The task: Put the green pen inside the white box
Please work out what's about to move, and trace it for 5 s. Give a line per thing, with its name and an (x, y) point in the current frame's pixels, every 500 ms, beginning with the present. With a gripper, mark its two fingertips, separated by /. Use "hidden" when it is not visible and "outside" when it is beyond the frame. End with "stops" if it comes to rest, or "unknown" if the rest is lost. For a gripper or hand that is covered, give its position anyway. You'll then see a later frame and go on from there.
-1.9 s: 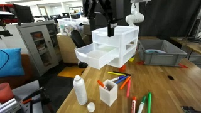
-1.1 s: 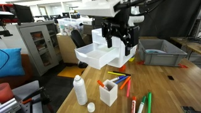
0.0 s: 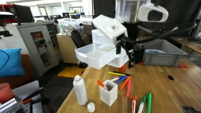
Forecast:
black robot gripper: (118, 54)/(130, 67) (124, 61)/(133, 75) (130, 68)/(136, 83) (136, 74)/(140, 90) (140, 79)/(141, 93) (143, 79)/(139, 91) (146, 79)/(138, 89) (150, 82)/(139, 89) (154, 85)/(139, 89) (157, 87)/(141, 90) (157, 89)/(142, 92)

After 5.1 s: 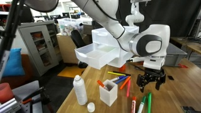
green pen: (150, 105) (150, 105) (150, 105) (151, 105) (155, 105) (159, 103) (165, 98) (159, 88) (153, 71) (143, 82) (141, 80)
black robot gripper: (157, 90)/(142, 92) (158, 92)/(142, 93) (159, 94)/(143, 95) (156, 95)/(145, 95) (154, 96)/(149, 96) (155, 93)/(152, 93) (161, 85)/(158, 85) (156, 76)/(153, 75) (149, 60)/(145, 60) (139, 71)/(135, 72) (137, 69)/(133, 69)

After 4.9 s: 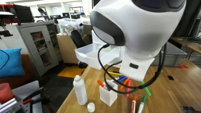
green pen: (143, 82) (137, 75) hidden hidden hidden hidden hidden hidden hidden hidden hidden
black robot gripper: (139, 71)/(134, 71) (132, 64)/(128, 64) (124, 65)/(119, 66) (115, 67)/(110, 68) (105, 69)/(100, 70) (102, 73)/(98, 74) (102, 79)/(98, 80) (107, 84)/(102, 85) (110, 87)/(105, 88) (113, 86)/(104, 87) (115, 85)/(102, 86)

